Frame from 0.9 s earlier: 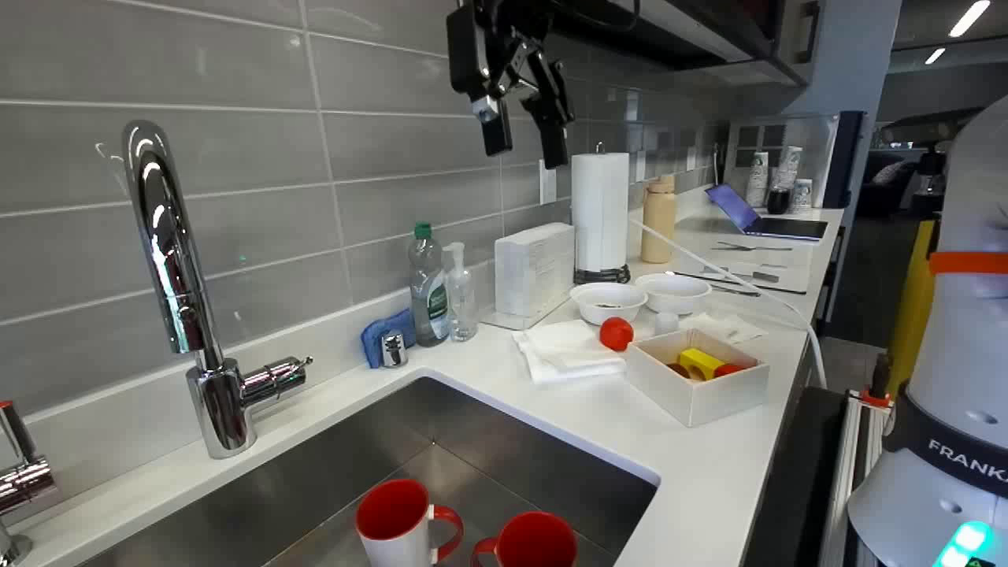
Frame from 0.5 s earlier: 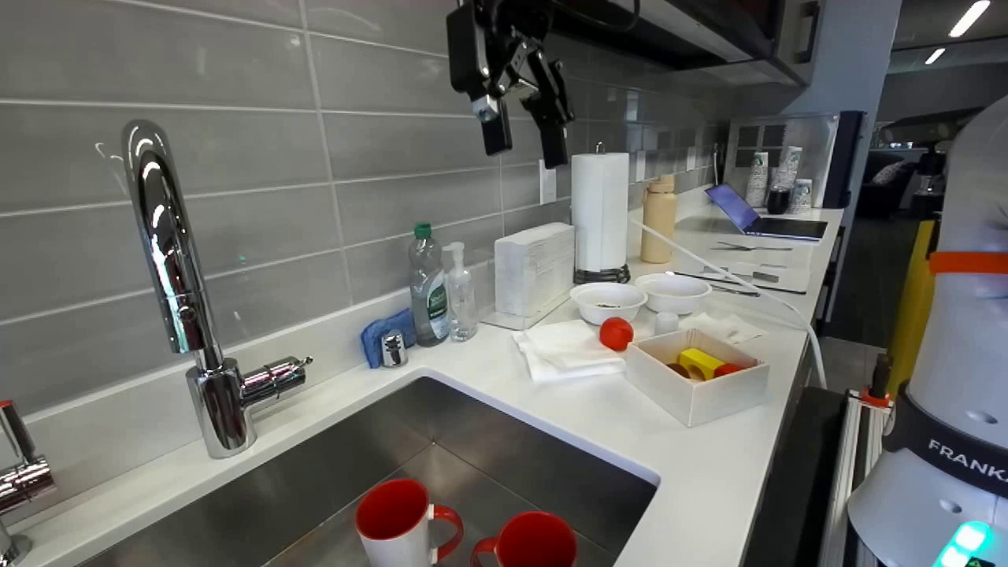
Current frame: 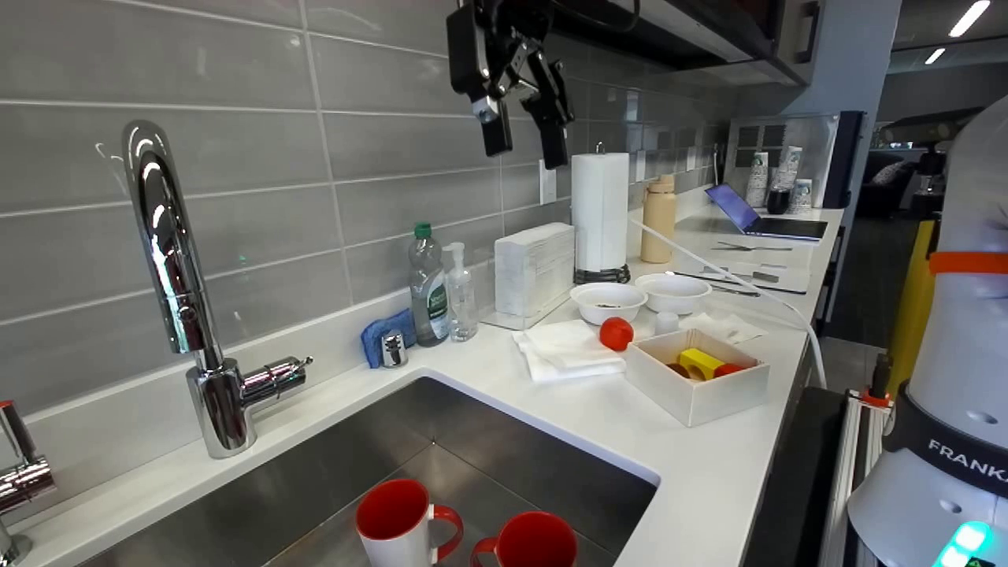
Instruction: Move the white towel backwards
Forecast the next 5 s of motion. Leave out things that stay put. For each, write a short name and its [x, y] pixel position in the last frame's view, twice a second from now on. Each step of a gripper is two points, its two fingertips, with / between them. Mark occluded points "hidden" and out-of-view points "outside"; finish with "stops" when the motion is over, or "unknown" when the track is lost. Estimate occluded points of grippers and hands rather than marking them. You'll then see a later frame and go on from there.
small white paper towel: [721, 326] [721, 326] [721, 326] [721, 326] [721, 326] [721, 326] [721, 326] [721, 326] [718, 326] [712, 321] [706, 306]
gripper: [556, 168]/[503, 155] [593, 178]/[546, 166] [649, 191]/[608, 178] [709, 208]/[669, 210] [740, 245]/[704, 259] [761, 280]/[725, 295] [754, 302]/[713, 311] [740, 317]/[698, 322] [720, 328]/[693, 331] [686, 322]/[686, 322] [693, 299]/[693, 299]

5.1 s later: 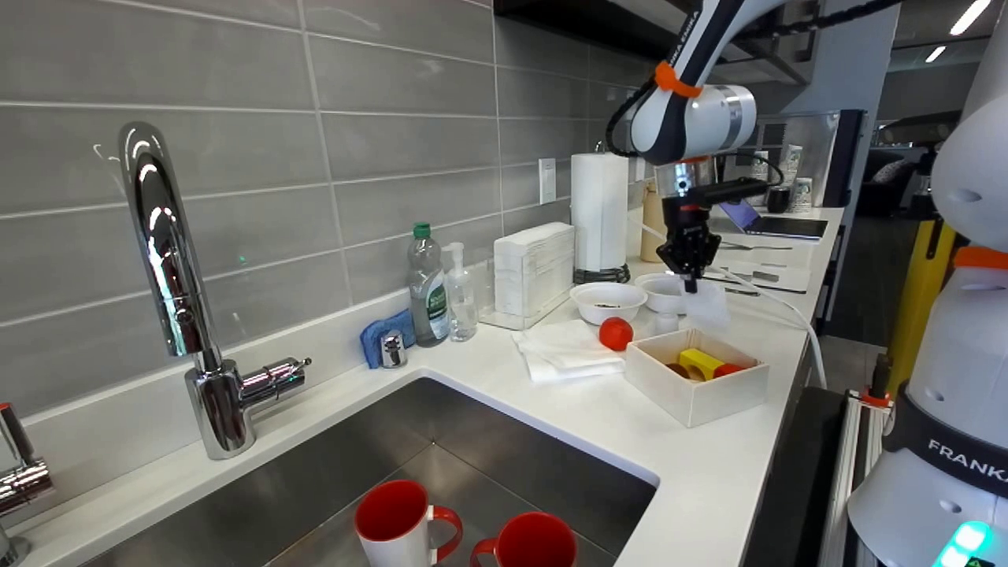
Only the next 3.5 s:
small white paper towel: [706, 304] [666, 282] [614, 290] [587, 295] [588, 304] [584, 317] [581, 324] [579, 330]
gripper: [693, 291]/[693, 291] [656, 260]/[656, 260] [603, 271]/[603, 271] [570, 275]/[570, 275] [576, 292]/[576, 292] [570, 313]/[569, 313] [575, 315]/[554, 330] [559, 294]/[522, 309]

